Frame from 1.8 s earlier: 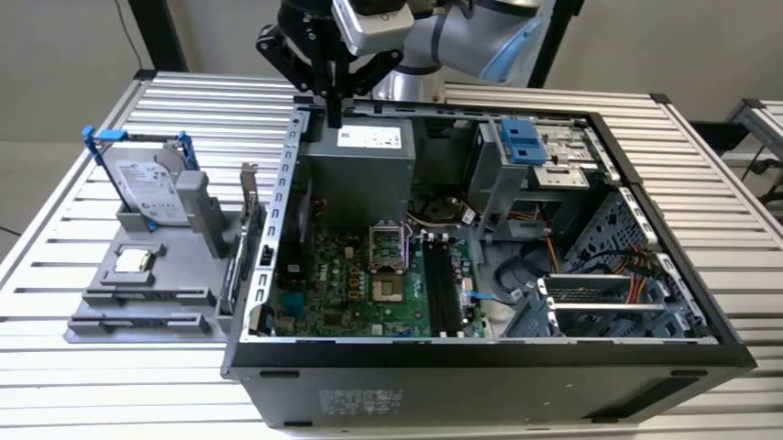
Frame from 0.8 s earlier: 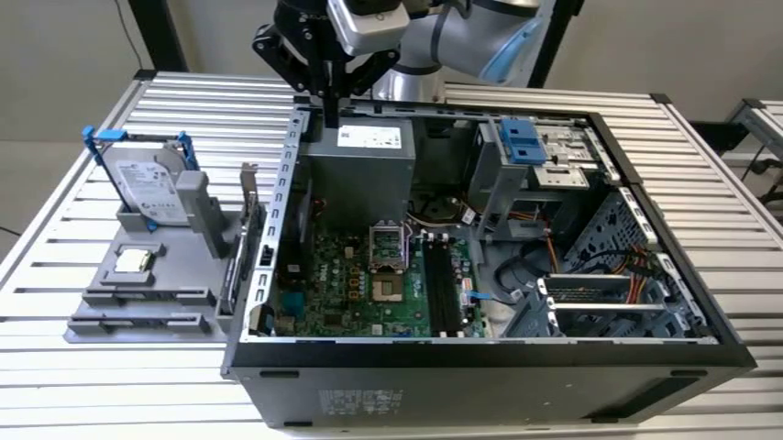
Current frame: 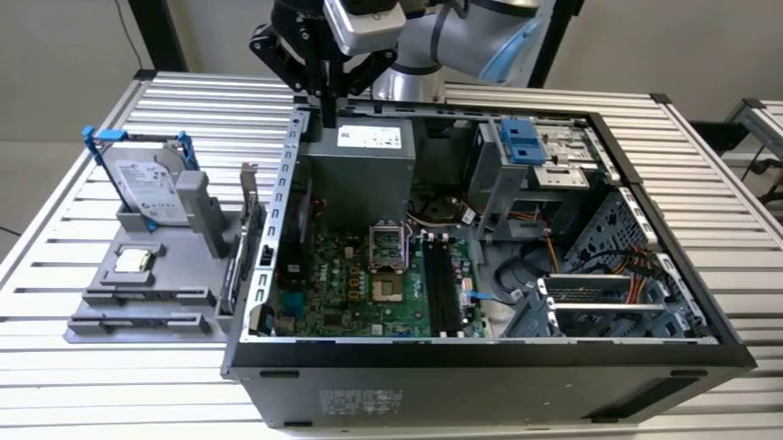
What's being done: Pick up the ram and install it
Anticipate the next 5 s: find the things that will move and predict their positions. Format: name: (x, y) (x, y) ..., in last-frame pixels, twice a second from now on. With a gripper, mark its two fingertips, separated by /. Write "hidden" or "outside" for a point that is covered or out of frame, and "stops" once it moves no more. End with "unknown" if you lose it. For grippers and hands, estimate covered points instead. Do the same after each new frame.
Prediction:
gripper: (332, 122)/(332, 122) (330, 122)/(330, 122) (328, 122)/(328, 122) (324, 122)/(324, 122) (320, 122)/(320, 122) (315, 122)/(315, 122) (311, 122)/(311, 122) (307, 122)/(307, 122) (303, 122)/(303, 122) (299, 121)/(299, 121) (295, 121)/(295, 121)

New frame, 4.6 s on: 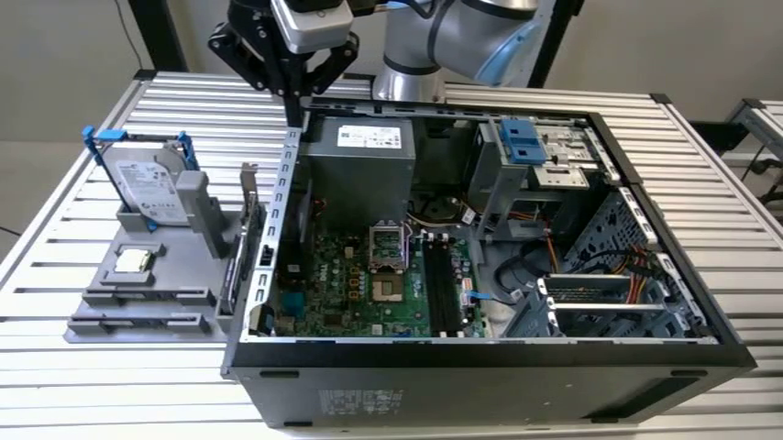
gripper: (299, 121)/(299, 121) (295, 121)/(295, 121) (291, 121)/(291, 121) (289, 121)/(289, 121) (286, 121)/(286, 121) (284, 121)/(284, 121) (281, 121)/(281, 121) (278, 121)/(278, 121) (275, 121)/(275, 121) stops

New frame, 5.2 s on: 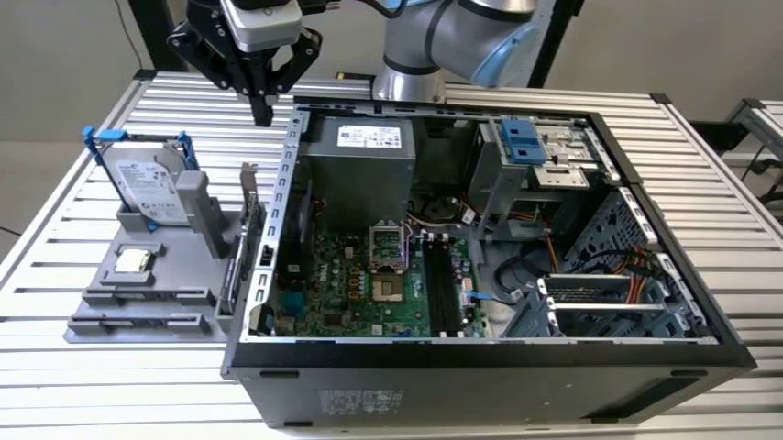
gripper: (267, 120)/(267, 120) (264, 120)/(264, 120) (260, 120)/(260, 120) (256, 120)/(256, 120) (251, 120)/(251, 120) (246, 120)/(246, 120) (241, 120)/(241, 120) (236, 119)/(236, 119) (231, 119)/(231, 119) (226, 119)/(226, 119) (221, 119)/(221, 119)

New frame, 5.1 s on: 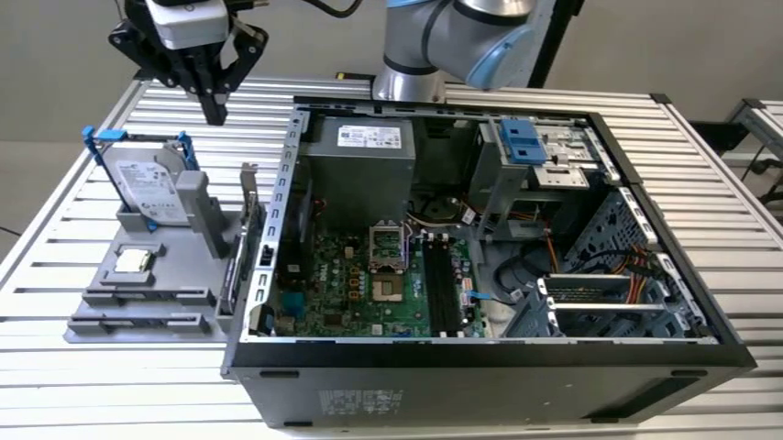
gripper: (219, 119)/(219, 119) (214, 119)/(214, 119) (209, 119)/(209, 119) (203, 118)/(203, 118) (198, 118)/(198, 118) (192, 118)/(192, 118) (186, 118)/(186, 118) (181, 118)/(181, 118) (175, 117)/(175, 117) (170, 117)/(170, 117) (165, 117)/(165, 117)

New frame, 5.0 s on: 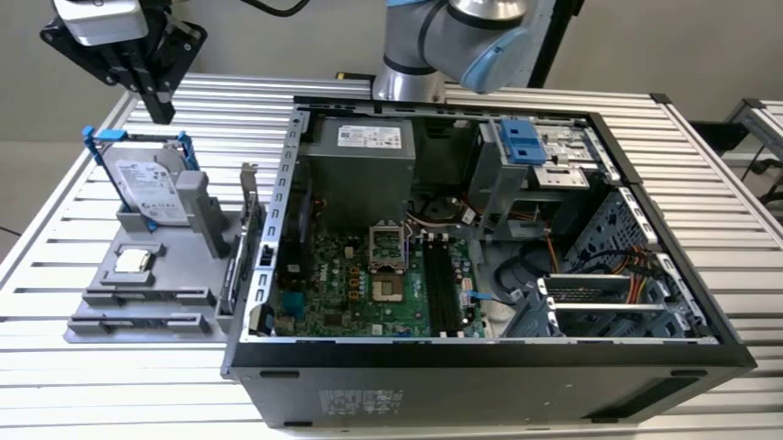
gripper: (165, 117)/(165, 117) (161, 117)/(161, 117) (156, 117)/(156, 117) (152, 117)/(152, 117) (148, 117)/(148, 117) (143, 116)/(143, 116) (138, 116)/(138, 116) (132, 116)/(132, 116) (127, 116)/(127, 116) stops

